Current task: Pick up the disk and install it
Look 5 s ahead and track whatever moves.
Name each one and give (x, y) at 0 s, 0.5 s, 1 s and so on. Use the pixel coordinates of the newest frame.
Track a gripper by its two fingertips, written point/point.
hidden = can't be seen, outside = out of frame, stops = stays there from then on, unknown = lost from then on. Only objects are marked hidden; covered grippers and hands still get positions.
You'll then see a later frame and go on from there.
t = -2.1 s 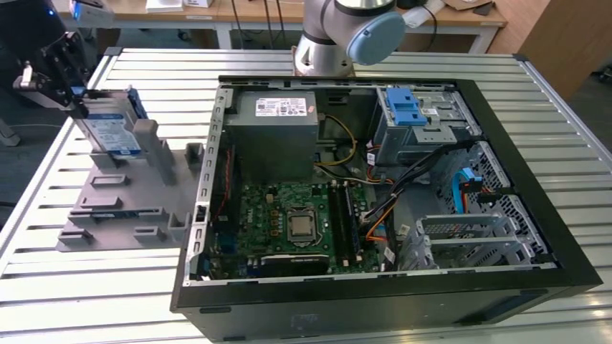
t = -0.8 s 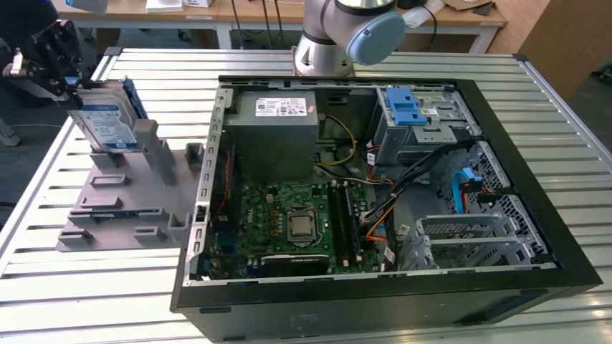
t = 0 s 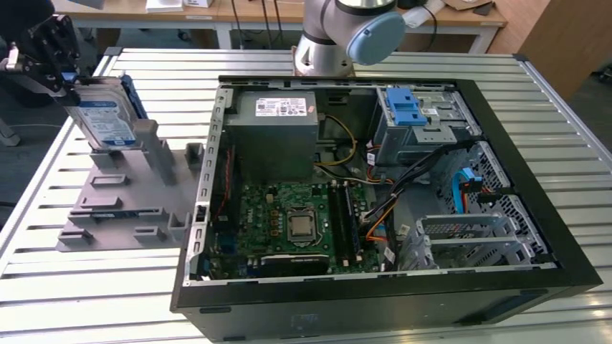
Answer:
hard disk in blue caddy: (107, 115) (107, 114) (107, 114) (106, 114) (106, 113) (105, 111) (104, 108) (102, 105) (101, 102) (100, 99) (99, 97)
black robot gripper: (72, 104)/(76, 96) (71, 104)/(75, 95) (71, 104)/(75, 95) (71, 103)/(75, 95) (70, 103)/(74, 94) (69, 100)/(72, 91) (67, 97)/(71, 89) (65, 95)/(69, 86) (63, 91)/(66, 82) (60, 88)/(64, 79) (58, 85)/(62, 76)

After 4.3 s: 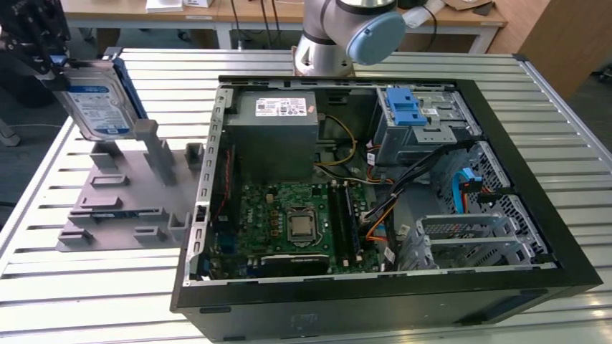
hard disk in blue caddy: (100, 100) (99, 98) (98, 95) (97, 92) (95, 89) (93, 85) (92, 82) (90, 79) (88, 76) (86, 72) (84, 69)
black robot gripper: (61, 89)/(65, 80) (59, 86)/(63, 77) (57, 83)/(61, 74) (55, 80)/(59, 71) (53, 77)/(56, 69) (51, 74)/(54, 65) (48, 70)/(52, 62) (46, 67)/(50, 58) (43, 63)/(47, 55) (40, 60)/(44, 51) (38, 55)/(41, 47)

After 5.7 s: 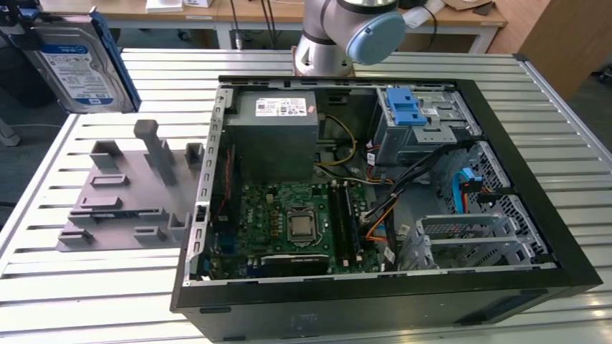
hard disk in blue caddy: (80, 63) (78, 58) (75, 54) (73, 50) (70, 45) (68, 41) (66, 37) (64, 33) (61, 28) (59, 23) (57, 19)
black robot gripper: (33, 49)/(37, 40) (29, 44)/(33, 35) (26, 39)/(30, 31) (23, 34)/(27, 26) (19, 29)/(23, 21) (16, 24)/(20, 16) (12, 19)/(16, 11) (10, 15)/(13, 7) outside outside outside

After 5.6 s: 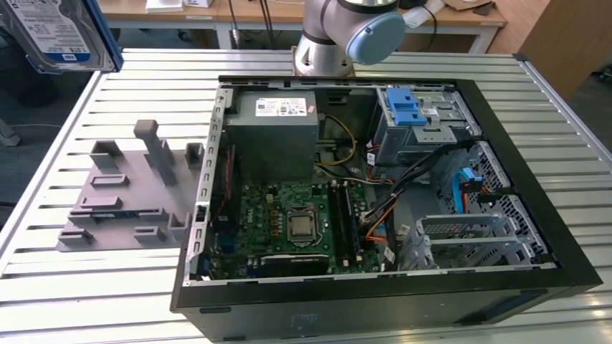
hard disk in blue caddy: (55, 13) (54, 13) (54, 13) (54, 14) (56, 15) (59, 15) (61, 16) (64, 16) (67, 17) (70, 17) (73, 18)

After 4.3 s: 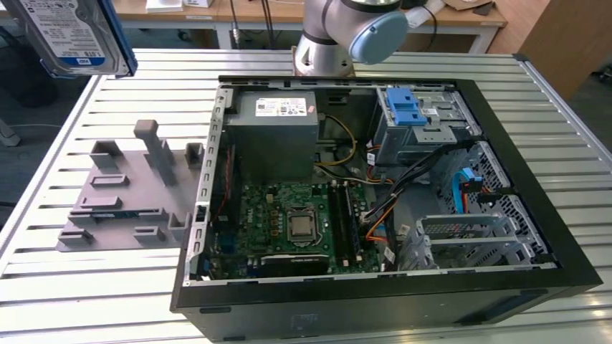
hard disk in blue caddy: (69, 17) (72, 18) (75, 19) (79, 20) (83, 22) (87, 23) (91, 25) (96, 26) (100, 27) (105, 29) (109, 30)

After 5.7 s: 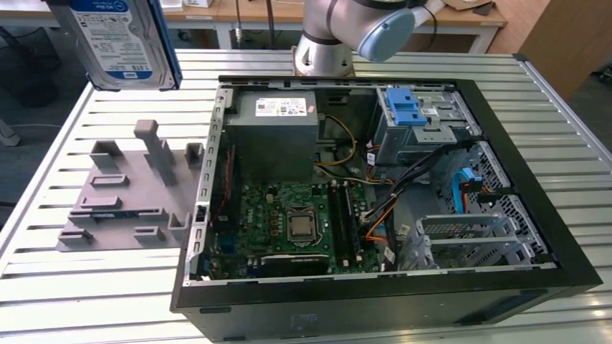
hard disk in blue caddy: (116, 32) (122, 34) (128, 36) (135, 37) (140, 39) (146, 40) (152, 42) (157, 43) (163, 45) (169, 47) (174, 48)
black robot gripper: (61, 5)/(65, 0) (68, 7)/(72, 0) (76, 9)/(79, 1) (82, 11)/(86, 2) (89, 12)/(92, 4) (95, 14)/(99, 5) (102, 15)/(105, 7) (108, 17)/(111, 8) (115, 18)/(118, 10) (122, 20)/(125, 11) (127, 21)/(130, 12)

